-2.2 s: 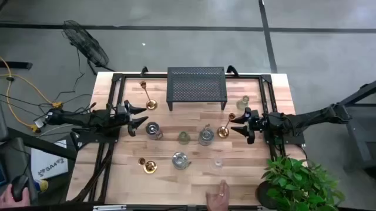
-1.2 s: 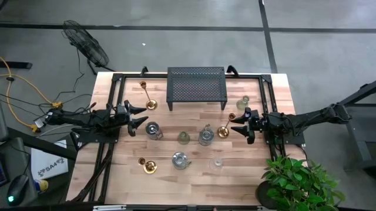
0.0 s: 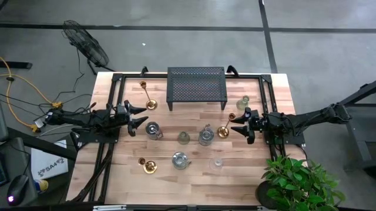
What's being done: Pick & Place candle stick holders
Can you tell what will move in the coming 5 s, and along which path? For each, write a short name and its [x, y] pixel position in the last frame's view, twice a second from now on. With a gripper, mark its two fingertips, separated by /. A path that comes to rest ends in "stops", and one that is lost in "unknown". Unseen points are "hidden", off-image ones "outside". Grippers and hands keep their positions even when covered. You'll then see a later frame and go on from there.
tall gold candlestick holder: [226, 127] [226, 127] [226, 127] [226, 127] [226, 127] [226, 127] [226, 124] [226, 120] [227, 115] [230, 104] [226, 82]
robot's right gripper: [231, 128]/[230, 121] [231, 127]/[230, 122] [229, 124]/[230, 118] [228, 125]/[229, 118] [227, 124]/[228, 117] [227, 122]/[227, 117] [227, 120]/[227, 119] [228, 114]/[228, 114] [228, 108]/[228, 107] [232, 96]/[232, 96] [227, 73]/[227, 73]

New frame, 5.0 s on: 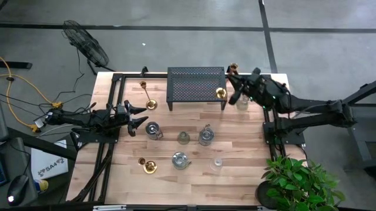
tall gold candlestick holder: [226, 82] [219, 64] [221, 57] [220, 57] stops
robot's right gripper: [227, 73]/[227, 73] [220, 55]/[220, 55] [222, 50]/[222, 50] [220, 49]/[220, 49] [220, 50]/[220, 50] [219, 53]/[221, 52] [223, 57]/[230, 54] [223, 69]/[230, 64] [222, 82]/[228, 77] [227, 94]/[233, 91] [238, 98]/[246, 95]

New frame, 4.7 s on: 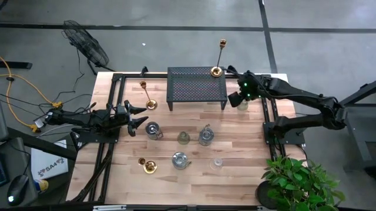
robot's right gripper: [232, 98]/[239, 95] [239, 99]/[246, 97] [240, 100]/[247, 97] [242, 101]/[249, 98] [241, 101]/[248, 98] [241, 101]/[249, 98] [239, 98]/[247, 95] [239, 100]/[246, 97] [238, 100]/[245, 98] [239, 100]/[244, 98] [242, 100]/[244, 100]

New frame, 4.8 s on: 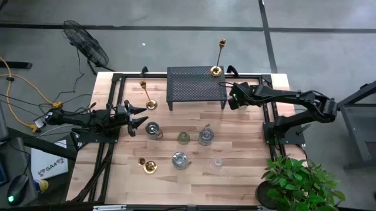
green glass candle holder: [243, 103] hidden hidden hidden [240, 92] [234, 89] [224, 83] [217, 80] hidden hidden hidden
robot's right gripper: [241, 100]/[244, 99] [243, 101]/[244, 100] [245, 103]/[245, 103] [247, 103]/[248, 103] [247, 93]/[248, 93] [236, 89]/[236, 89] [226, 80]/[227, 80] [221, 77]/[221, 77] stops

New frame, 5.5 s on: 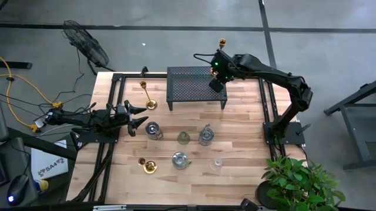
robot's right gripper: [220, 77]/[220, 77] [219, 77]/[220, 76] [219, 78]/[220, 76] [217, 78]/[218, 77] [216, 79]/[218, 77] [214, 79]/[219, 74] [211, 82]/[216, 77] [212, 78]/[217, 73] [220, 76]/[226, 71] [224, 94]/[228, 89] [224, 101]/[226, 99]

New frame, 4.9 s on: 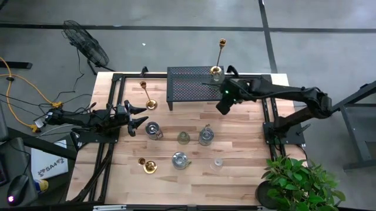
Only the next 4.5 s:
robot's left gripper: [147, 110]/[148, 117] [147, 110]/[148, 117] [147, 110]/[148, 117] [147, 110]/[148, 117] [147, 110]/[148, 117] [147, 111]/[148, 118] [147, 111]/[148, 118] [144, 104]/[147, 111] [137, 96]/[143, 102] [137, 95]/[143, 101]
robot's right gripper: [223, 100]/[225, 97] [213, 101]/[215, 99] [213, 96]/[215, 93] [215, 91]/[217, 89] [213, 95]/[215, 93] stops

